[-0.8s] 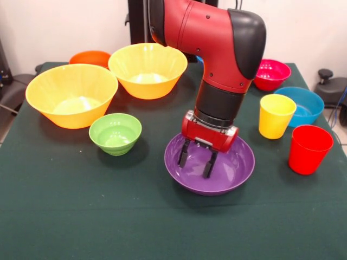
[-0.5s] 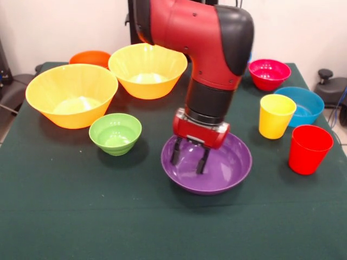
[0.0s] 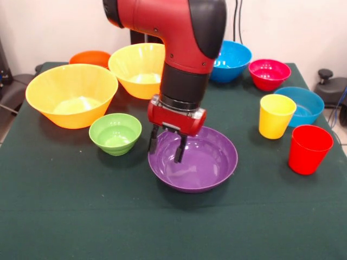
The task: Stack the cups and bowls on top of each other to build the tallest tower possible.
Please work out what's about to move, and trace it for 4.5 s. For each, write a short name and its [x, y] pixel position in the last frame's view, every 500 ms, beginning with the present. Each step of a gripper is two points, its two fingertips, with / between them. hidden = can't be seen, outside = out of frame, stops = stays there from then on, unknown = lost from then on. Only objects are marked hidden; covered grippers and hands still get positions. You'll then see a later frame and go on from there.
gripper: [175, 161]/[156, 154] [176, 158]/[157, 152] [179, 159]/[160, 152] [179, 158]/[159, 151] [177, 156]/[157, 150] [164, 154]/[145, 148] [145, 151]/[126, 145] [145, 151]/[126, 144] [146, 151]/[127, 145] [152, 153]/[133, 147]

